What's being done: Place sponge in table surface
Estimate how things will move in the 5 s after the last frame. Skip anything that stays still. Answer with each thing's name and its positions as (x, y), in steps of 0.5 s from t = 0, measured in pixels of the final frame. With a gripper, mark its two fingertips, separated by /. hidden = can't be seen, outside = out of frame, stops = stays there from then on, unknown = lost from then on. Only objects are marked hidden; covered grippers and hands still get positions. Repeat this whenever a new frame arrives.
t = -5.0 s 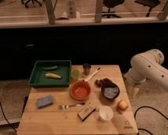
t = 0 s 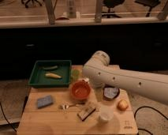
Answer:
robot gripper: (100, 102)/(98, 96) (96, 101)/(94, 96) (92, 101)/(90, 95) (88, 100)/(87, 95) (84, 100)/(83, 94) (80, 99)/(79, 94) (76, 99)/(75, 93) (72, 98)/(71, 93) (68, 98)/(67, 92) (64, 97)/(63, 92) (60, 97)/(59, 91)

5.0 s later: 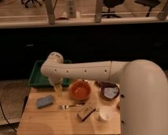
robot gripper: (60, 97)/(59, 91) (60, 98)/(59, 92) (59, 99)/(59, 93) (59, 100)/(59, 94) (59, 101)/(59, 95) (59, 102)/(59, 95) (58, 103)/(58, 96) (58, 104)/(58, 97) (58, 105)/(58, 98) (58, 106)/(58, 98) (57, 107)/(58, 99)

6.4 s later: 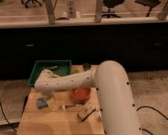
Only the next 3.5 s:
blue sponge: (45, 102) (46, 102) (46, 102) (47, 103) (48, 103) (49, 103) (51, 104) (53, 105)
robot gripper: (51, 109)/(48, 98) (51, 109)/(48, 99) (52, 108)/(48, 99) (52, 108)/(49, 99) (52, 107)/(49, 99) (52, 107)/(50, 100) (55, 107)/(52, 100) (56, 108)/(54, 101)

